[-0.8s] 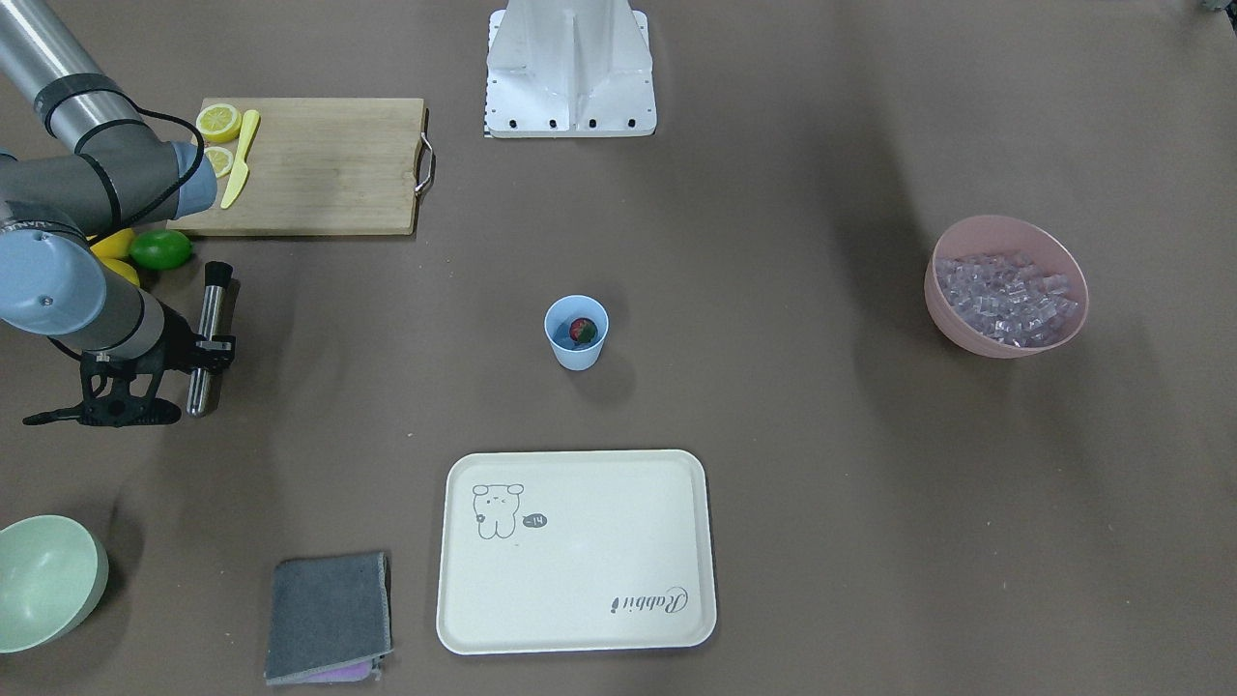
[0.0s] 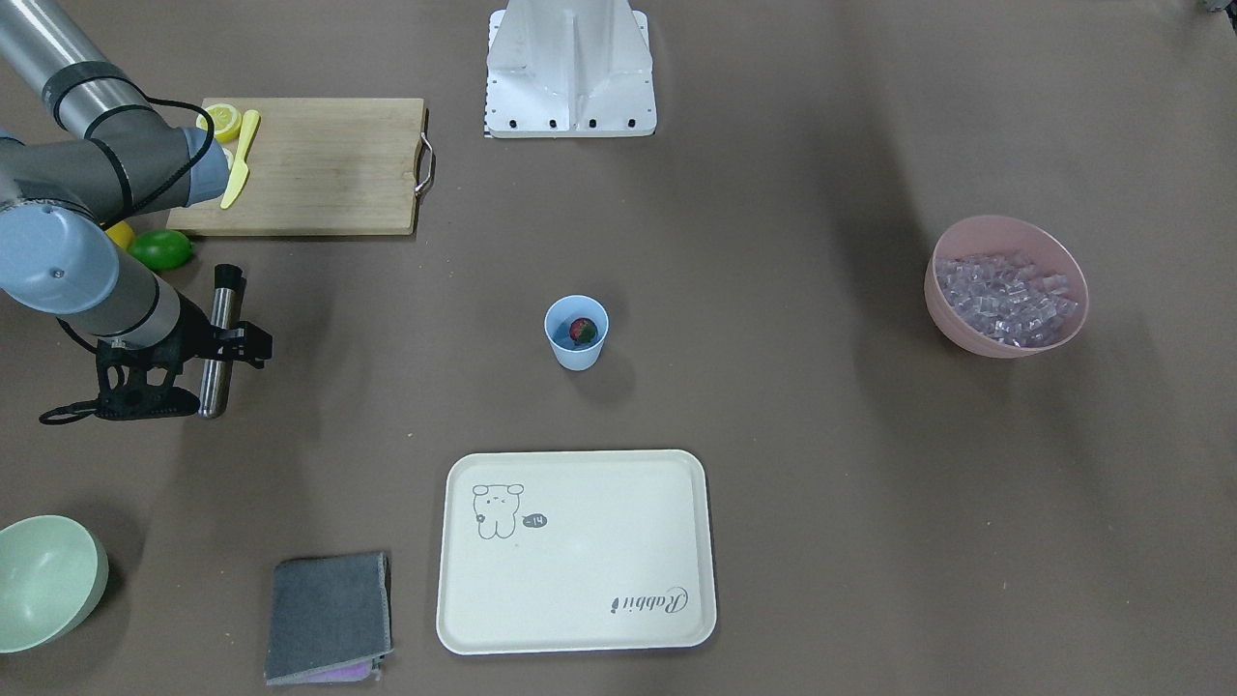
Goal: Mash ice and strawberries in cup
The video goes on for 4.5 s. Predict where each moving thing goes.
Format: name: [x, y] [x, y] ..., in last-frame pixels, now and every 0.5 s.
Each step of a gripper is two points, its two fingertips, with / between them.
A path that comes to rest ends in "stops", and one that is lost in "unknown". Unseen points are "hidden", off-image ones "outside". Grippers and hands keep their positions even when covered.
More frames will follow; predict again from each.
robot's right gripper: [258, 363]/[183, 368] [181, 371]/[100, 375] outside outside outside outside outside outside outside outside

